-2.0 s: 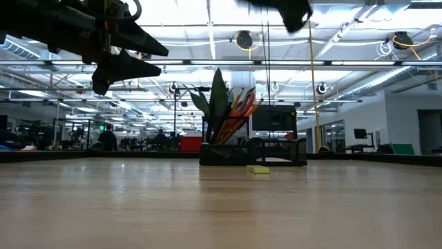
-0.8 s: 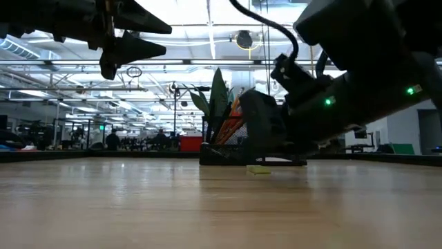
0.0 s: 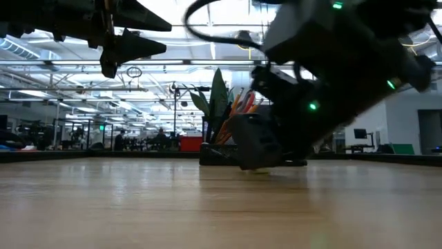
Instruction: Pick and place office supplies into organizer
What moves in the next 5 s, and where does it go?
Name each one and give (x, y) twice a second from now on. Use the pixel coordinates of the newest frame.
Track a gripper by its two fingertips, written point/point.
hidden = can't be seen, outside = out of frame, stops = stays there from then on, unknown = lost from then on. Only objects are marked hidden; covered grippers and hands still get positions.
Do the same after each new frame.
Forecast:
yellow sticky note pad: (258, 169) (258, 169) (260, 169) (258, 170) (257, 170) (257, 170) (254, 171) (252, 171) (248, 158) (236, 141) (227, 137)
robot's right gripper: (259, 183)/(267, 179) (259, 182)/(262, 181) (257, 165)/(257, 165) (250, 147)/(250, 147) (250, 154)/(262, 151) (252, 182)/(268, 177) (262, 189)/(265, 187) (251, 169)/(253, 167) (243, 155)/(246, 154) (233, 129)/(236, 127) (224, 132)/(226, 130)

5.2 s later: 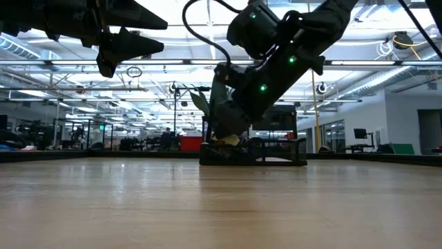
yellow sticky note pad: (226, 139) (226, 144) (225, 150) (225, 153) stops
robot's left gripper: (165, 46)/(166, 26) (165, 46)/(166, 26) (165, 47)/(166, 27) (165, 47)/(166, 27) (164, 49)/(165, 31) (153, 56)/(144, 42) (124, 79)/(112, 68) (143, 88)/(134, 80) (143, 88)/(137, 81) (127, 72)/(119, 63) (114, 74)/(105, 66)
robot's right gripper: (223, 134)/(225, 132) (224, 137)/(225, 135) (226, 138)/(226, 135) (224, 141)/(227, 132) (213, 112)/(219, 106) (284, 107)/(275, 110) (336, 94)/(322, 99) (340, 79)/(331, 85) (342, 71)/(334, 76) (352, 67)/(344, 73) (352, 68)/(347, 73)

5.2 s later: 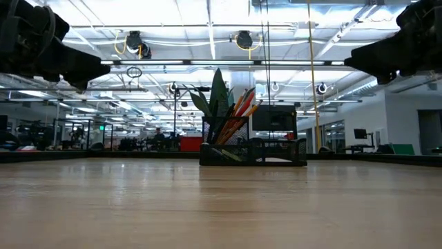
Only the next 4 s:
robot's left gripper: (111, 71)/(101, 64) (115, 88)/(108, 82) (117, 88)/(111, 82) stops

